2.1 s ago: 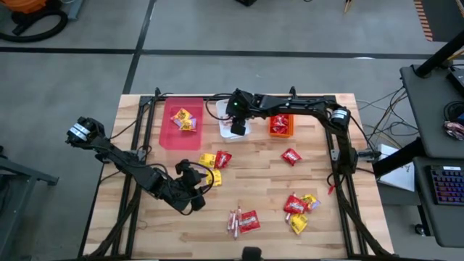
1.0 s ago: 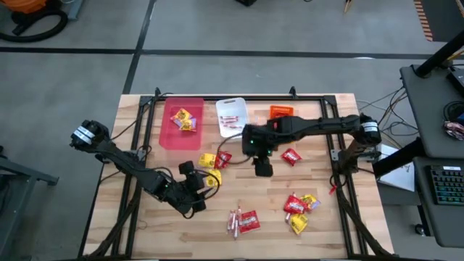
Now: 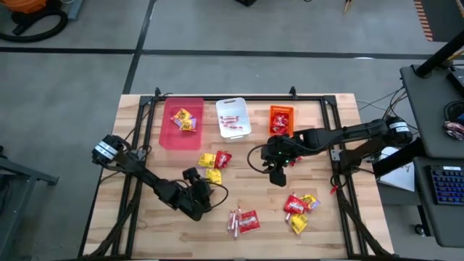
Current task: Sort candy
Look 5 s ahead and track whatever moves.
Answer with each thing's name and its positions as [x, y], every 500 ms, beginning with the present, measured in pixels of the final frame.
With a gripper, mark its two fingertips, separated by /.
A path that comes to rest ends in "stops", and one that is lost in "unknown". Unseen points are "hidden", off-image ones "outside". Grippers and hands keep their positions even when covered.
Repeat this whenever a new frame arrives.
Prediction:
yellow candy packet: [212, 176] [214, 178] [215, 182] [217, 182] [217, 181] [218, 179] [222, 178] [223, 177] [223, 177] hidden hidden
robot's left gripper: [207, 179]/[211, 188] [209, 185]/[210, 186] [212, 188]/[212, 188] [214, 186]/[214, 186] [215, 184]/[215, 184] [216, 183]/[216, 184] [214, 179]/[216, 187] [217, 178]/[219, 183] [215, 172]/[215, 172] [185, 136]/[185, 136] [175, 133]/[175, 133]
robot's right gripper: [263, 173]/[263, 167] [259, 175]/[259, 169] [246, 178]/[244, 172] [230, 186]/[228, 177] [219, 186]/[217, 178] [223, 182]/[223, 182] [226, 178]/[226, 178] [224, 177]/[223, 177] [222, 174]/[221, 167] [223, 159]/[225, 150] [224, 159]/[225, 150]

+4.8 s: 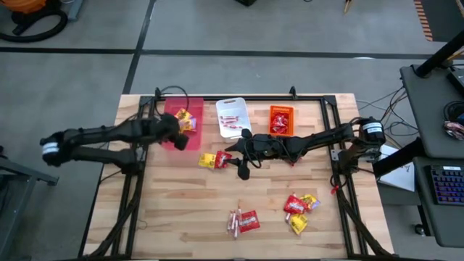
robot's left gripper: [177, 131]/[177, 131] [173, 133]/[175, 134] [185, 133]/[188, 136] [197, 166]/[198, 172] [206, 186]/[207, 192] [206, 191]/[207, 196] [203, 186]/[203, 190] [209, 174]/[209, 178] [199, 168]/[199, 173] [198, 163]/[197, 167] [195, 161]/[195, 166]
robot's right gripper: [224, 159]/[225, 150] [224, 159]/[225, 150] [226, 165]/[228, 157] [239, 188]/[242, 183] [286, 171]/[291, 164] [288, 164]/[293, 158] [282, 159]/[287, 153] [278, 160]/[282, 154] [276, 161]/[280, 154] [274, 161]/[277, 154] [273, 161]/[276, 154]

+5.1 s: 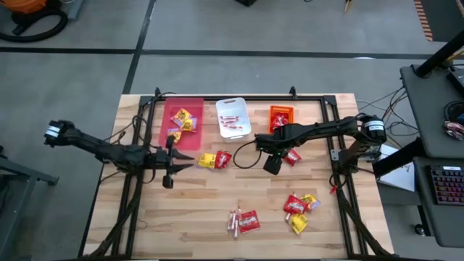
red candy packet: [291, 157] [291, 157] [291, 157] [291, 157] [291, 157] hidden hidden hidden hidden [280, 121] [280, 121]
robot's left gripper: [194, 160]/[194, 164] [189, 157]/[189, 161] [184, 154]/[183, 158] [180, 153]/[179, 157] [180, 164]/[179, 168] [182, 158]/[182, 162] [182, 153]/[181, 156] stops
robot's right gripper: [273, 161]/[276, 154] [271, 161]/[274, 153] [271, 160]/[273, 153] [270, 160]/[273, 153] [269, 161]/[272, 154] [286, 162]/[291, 156] [288, 163]/[292, 159] [288, 159]/[288, 159] [271, 143]/[271, 142] [279, 120]/[279, 120] [280, 119]/[281, 118]

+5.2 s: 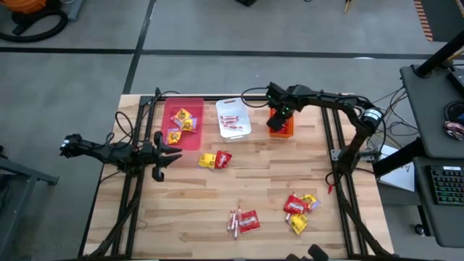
robot's left gripper: [182, 151]/[182, 155] [182, 150]/[182, 154] [182, 149]/[182, 153] [180, 141]/[181, 144] stops
robot's right gripper: [278, 119]/[281, 116] [278, 115]/[283, 110] [266, 116]/[268, 112] [269, 113]/[270, 112] [261, 119]/[261, 119] [257, 129]/[258, 128] [254, 153]/[254, 152] [281, 181]/[281, 180] [303, 191]/[304, 190] [306, 197]/[311, 192] [308, 199]/[314, 192]

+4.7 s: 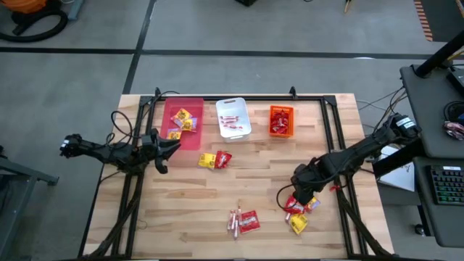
yellow candy packet: [310, 202] [310, 202] [299, 190] [287, 177] [269, 166] [243, 158] [229, 156] [219, 156] [216, 154] stops
robot's left gripper: [180, 141]/[181, 144] [180, 141]/[181, 144] [180, 141]/[181, 144] [180, 141]/[180, 144] [179, 140]/[180, 143] [181, 141]/[181, 144] [187, 143]/[187, 148] [197, 146]/[198, 153] [204, 146]/[206, 153] [209, 150]/[211, 157] [216, 149]/[218, 155]
robot's right gripper: [306, 197]/[312, 191] [306, 200]/[312, 193] [306, 197]/[309, 194] [302, 185]/[302, 184] [270, 162]/[270, 161] [245, 154]/[245, 153] [232, 151]/[233, 150] [222, 150]/[222, 150] [219, 151]/[220, 150] [221, 142]/[221, 142] [220, 146]/[220, 145]

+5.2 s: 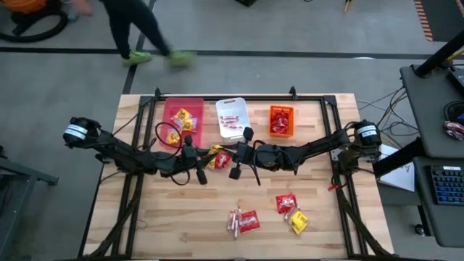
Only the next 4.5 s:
yellow candy packet: [215, 151] [203, 137] [191, 124] [184, 116] [180, 112] [179, 116] stops
robot's left gripper: [217, 151]/[218, 153] [215, 149]/[215, 149] [196, 130]/[196, 130] [184, 116]/[184, 116] [180, 115]/[180, 115] [176, 116]/[179, 116] [174, 114]/[177, 115] [191, 129]/[193, 131] [205, 154]/[206, 159] [216, 157]/[218, 167]
robot's right gripper: [220, 146]/[220, 146] [221, 150]/[222, 145] [230, 149]/[233, 142] [233, 151]/[236, 145] stops

